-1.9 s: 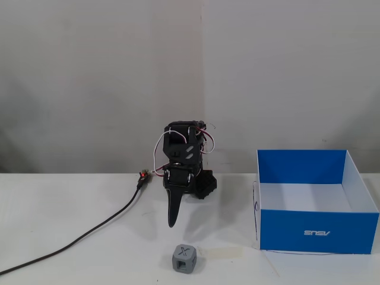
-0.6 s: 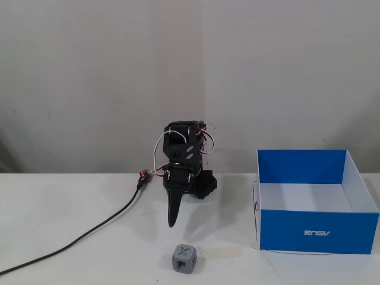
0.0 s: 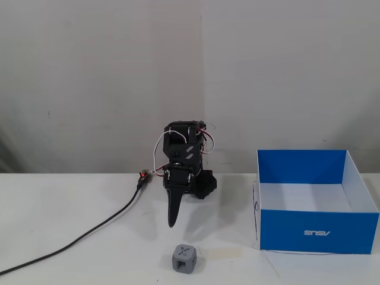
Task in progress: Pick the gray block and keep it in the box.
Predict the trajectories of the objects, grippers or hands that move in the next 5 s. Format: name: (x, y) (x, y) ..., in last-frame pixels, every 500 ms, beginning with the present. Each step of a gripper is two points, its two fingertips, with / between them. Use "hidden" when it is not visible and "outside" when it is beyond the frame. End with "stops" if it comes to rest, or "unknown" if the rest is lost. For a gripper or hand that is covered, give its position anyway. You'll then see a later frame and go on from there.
gripper: (173, 227)/(173, 227) (173, 227)/(173, 227) (173, 227)/(173, 227) (177, 227)/(177, 227) (177, 227)/(177, 227) (169, 226)/(169, 226) (170, 221)/(170, 221) (177, 230)/(167, 234) (186, 237)/(175, 245) (188, 247)/(176, 260) (191, 255)/(179, 270)

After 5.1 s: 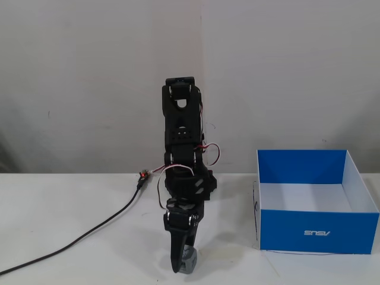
gray block: (185, 259) (188, 263) (184, 259) (204, 242) (250, 209) (286, 181) (301, 162) (310, 172) (340, 213) stops
gripper: (191, 257)/(179, 271) (192, 260)/(187, 267) (189, 258)/(184, 265) (206, 245)/(203, 251) (254, 209)/(257, 213) (290, 181)/(297, 182) (296, 166)/(305, 166) (298, 165)/(313, 165) (295, 169)/(299, 169) (263, 191)/(263, 191) (204, 222)/(204, 222)

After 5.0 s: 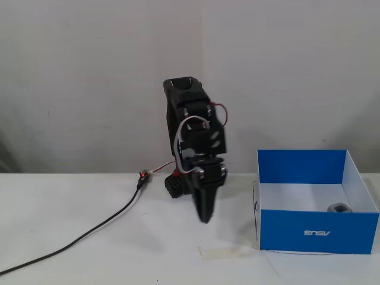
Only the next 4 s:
gripper: (204, 222)/(204, 222) (180, 227)/(180, 227) (176, 226)/(176, 226) stops

